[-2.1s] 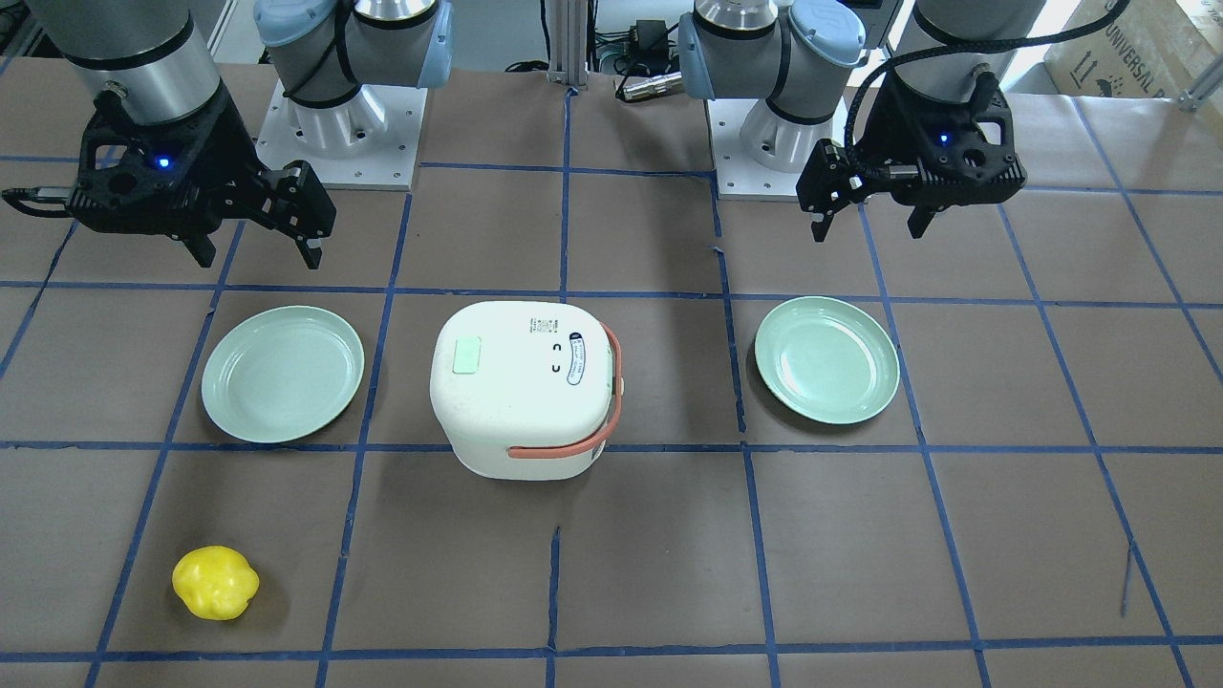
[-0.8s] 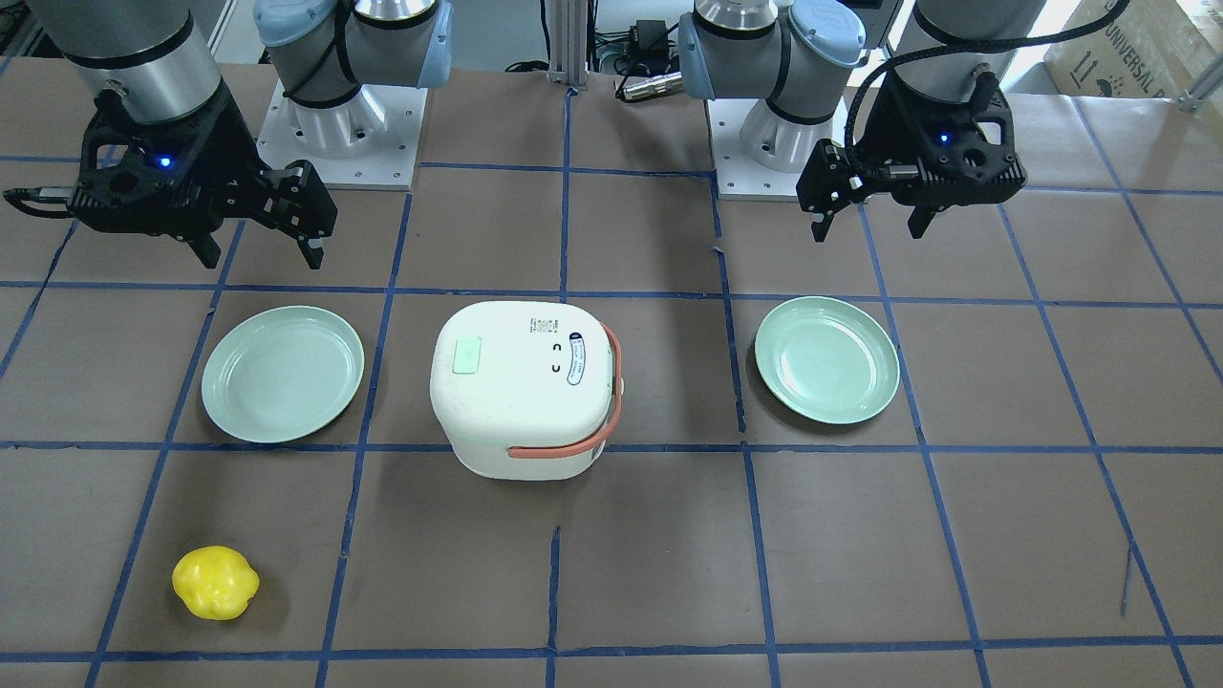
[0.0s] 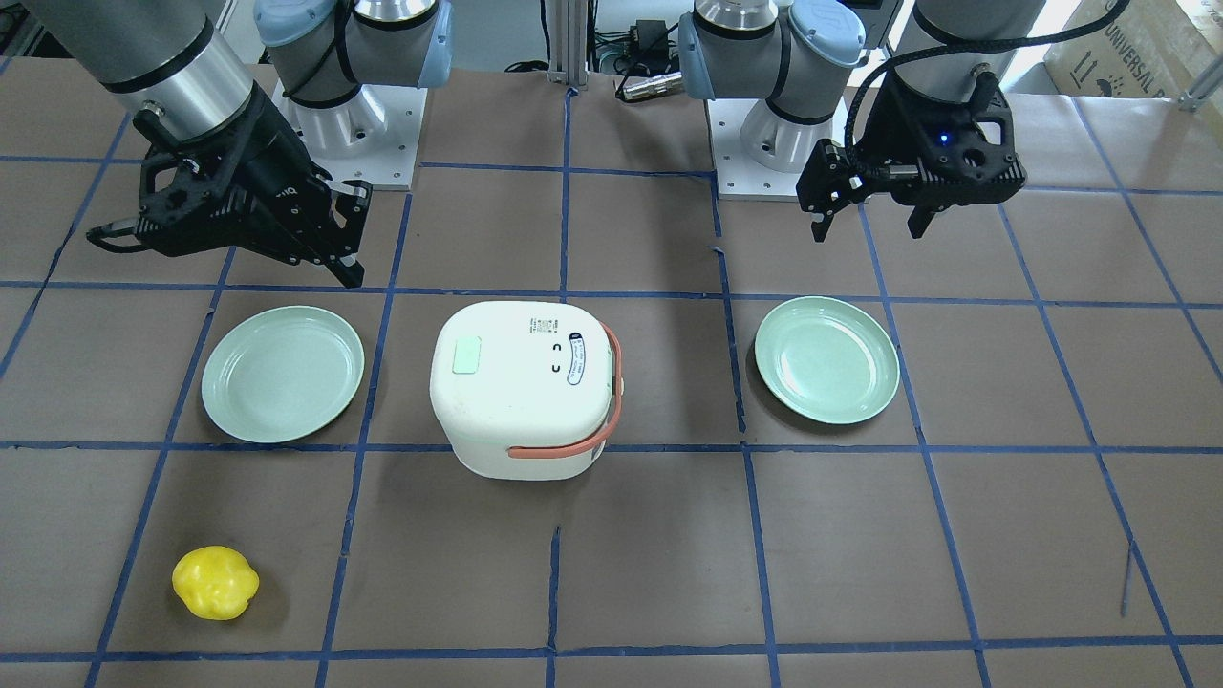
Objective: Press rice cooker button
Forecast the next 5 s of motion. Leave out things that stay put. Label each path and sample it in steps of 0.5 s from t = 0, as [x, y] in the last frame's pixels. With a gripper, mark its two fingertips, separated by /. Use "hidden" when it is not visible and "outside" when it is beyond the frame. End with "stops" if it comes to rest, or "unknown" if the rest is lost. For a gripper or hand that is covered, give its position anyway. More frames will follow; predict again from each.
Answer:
robot's right gripper: [356, 280]/[356, 280] [396, 303]/[396, 303] [424, 318]/[424, 319] [440, 325]/[439, 325] [456, 338]/[456, 338] [458, 356]/[458, 357] [463, 362]/[462, 362] stops

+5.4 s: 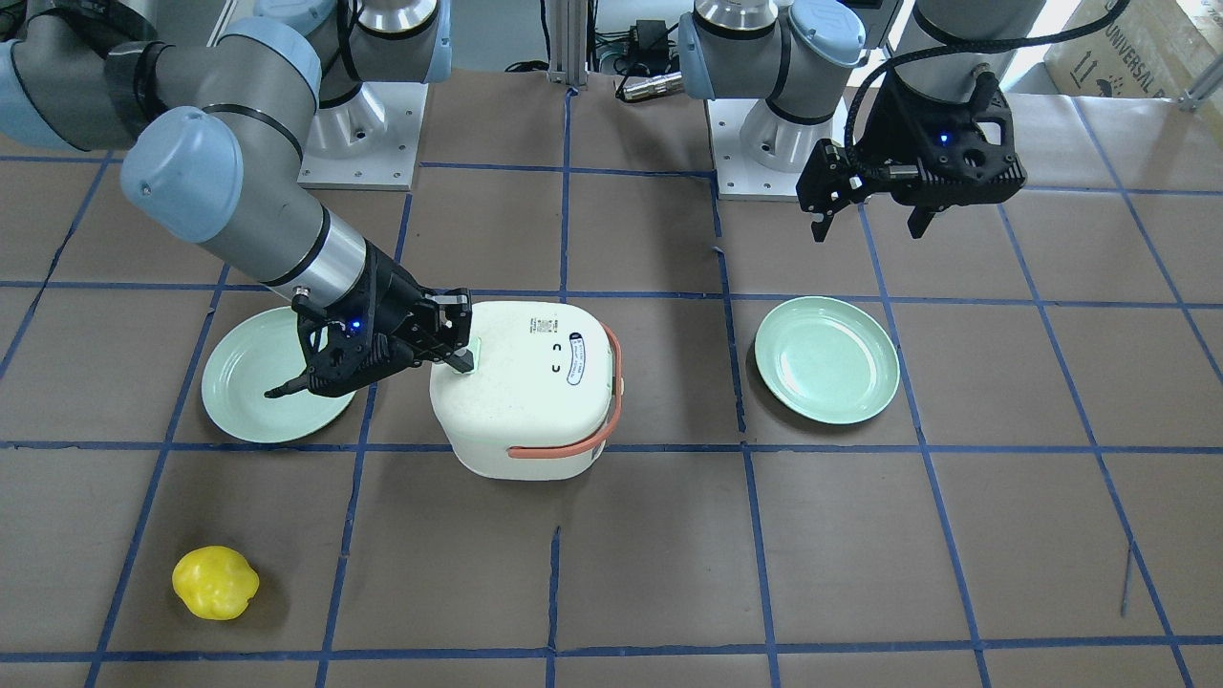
robot's right gripper: [468, 360]/[468, 361] [469, 365]/[468, 365] [469, 366]/[468, 366] [467, 365]/[467, 365] [452, 300]/[446, 303] [392, 229]/[332, 244] [336, 207]/[234, 211] [319, 222]/[220, 220] stops

